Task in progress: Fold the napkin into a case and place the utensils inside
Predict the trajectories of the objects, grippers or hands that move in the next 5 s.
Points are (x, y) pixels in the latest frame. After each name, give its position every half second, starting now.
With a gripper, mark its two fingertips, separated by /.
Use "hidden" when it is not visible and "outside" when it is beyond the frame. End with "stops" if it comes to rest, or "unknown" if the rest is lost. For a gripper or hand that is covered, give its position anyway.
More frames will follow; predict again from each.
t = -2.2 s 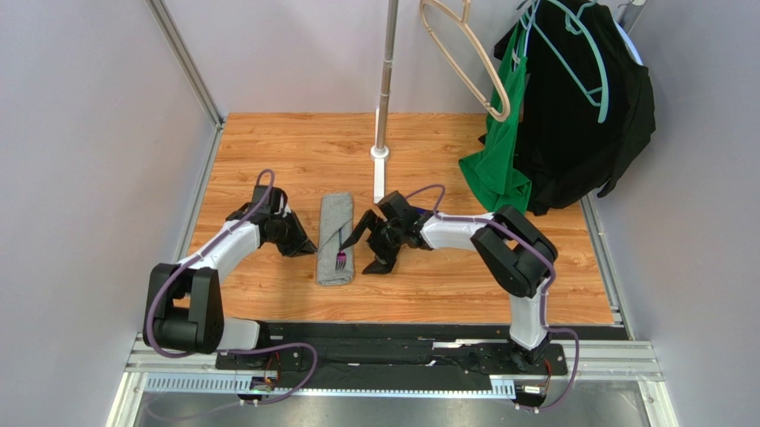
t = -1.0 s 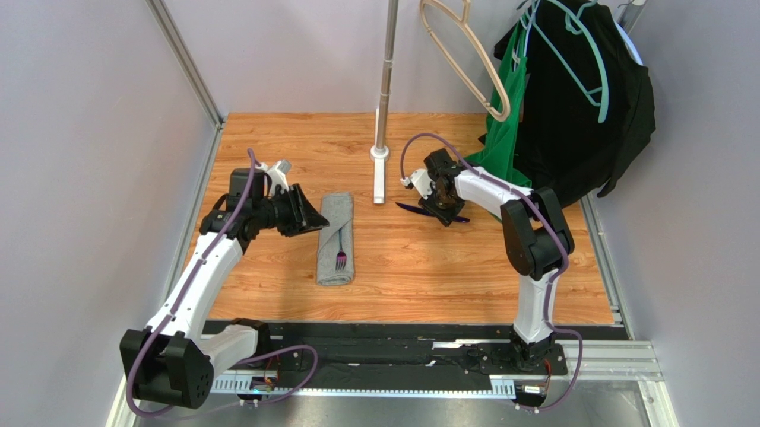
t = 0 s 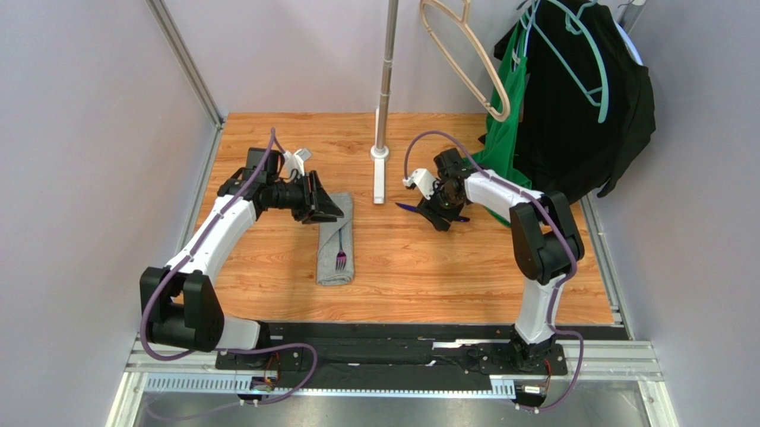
dark purple knife: (433, 213) (432, 213) (426, 224) (415, 230) (411, 230) (411, 230) (396, 236) (366, 213) (346, 209) stops
robot's left gripper: (337, 218)/(344, 214) (337, 220)/(344, 216) (341, 228)/(349, 223) (369, 207)/(378, 205) (384, 224)/(393, 222) (392, 232)/(398, 231) (379, 245)/(379, 245) (352, 242)/(352, 242) (344, 236)/(344, 236) (338, 240)/(342, 237) (344, 253)/(348, 250)
robot's right gripper: (438, 229)/(448, 213) (443, 220)/(443, 219) (438, 228)/(438, 227) (429, 231)/(429, 230) (425, 229)/(425, 228) (424, 229)/(424, 228) (417, 235)/(428, 203) (375, 192)/(398, 193) (342, 206)/(347, 209) (335, 202)/(336, 203) (340, 201)/(340, 202)

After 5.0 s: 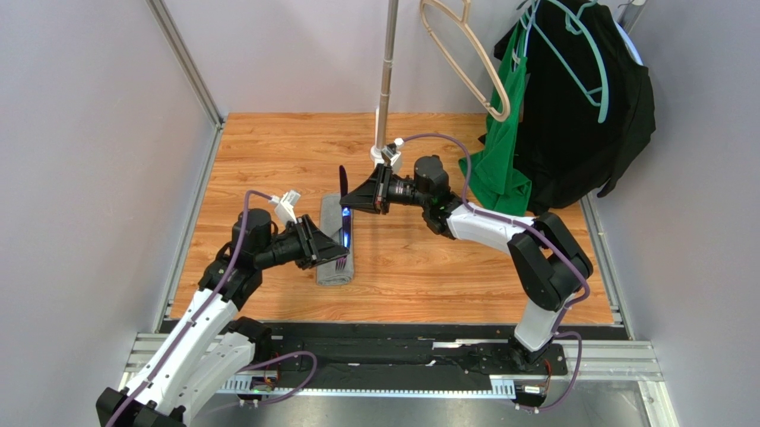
dark purple knife: (344, 210) (341, 213) (326, 261) (331, 269) (332, 268) (334, 266) (334, 258) (333, 247) (332, 241) stops
robot's left gripper: (345, 252)/(348, 250) (345, 253)/(345, 253) (328, 296)/(328, 296) (333, 301)/(333, 301) (336, 299)/(336, 299) (338, 296)/(338, 296) (336, 291)/(336, 291) (336, 274)/(336, 274) (333, 268)/(333, 268) (333, 266)/(333, 266) (329, 264)/(331, 262)
robot's right gripper: (340, 201)/(340, 202) (337, 203)/(339, 206) (353, 208)/(367, 210) (353, 208)/(358, 208) (348, 207)/(348, 207) stops

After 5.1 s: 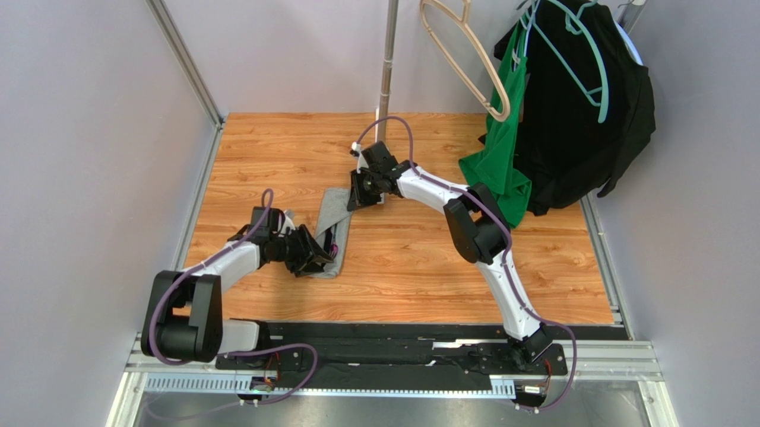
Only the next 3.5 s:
robot's left gripper: (322, 269)/(332, 260) (311, 270)/(326, 257) (314, 267)/(324, 260) (322, 263)/(322, 263) (318, 258)/(318, 258) (300, 263)/(317, 252) (321, 236)/(341, 232) (343, 243)/(361, 249)
robot's right gripper: (349, 209)/(349, 209) (349, 209)/(349, 209) (349, 209)/(349, 209) (349, 209)/(349, 209) (349, 208)/(349, 208) (349, 209)/(350, 208) (359, 214)/(389, 204) (421, 260)/(451, 254)

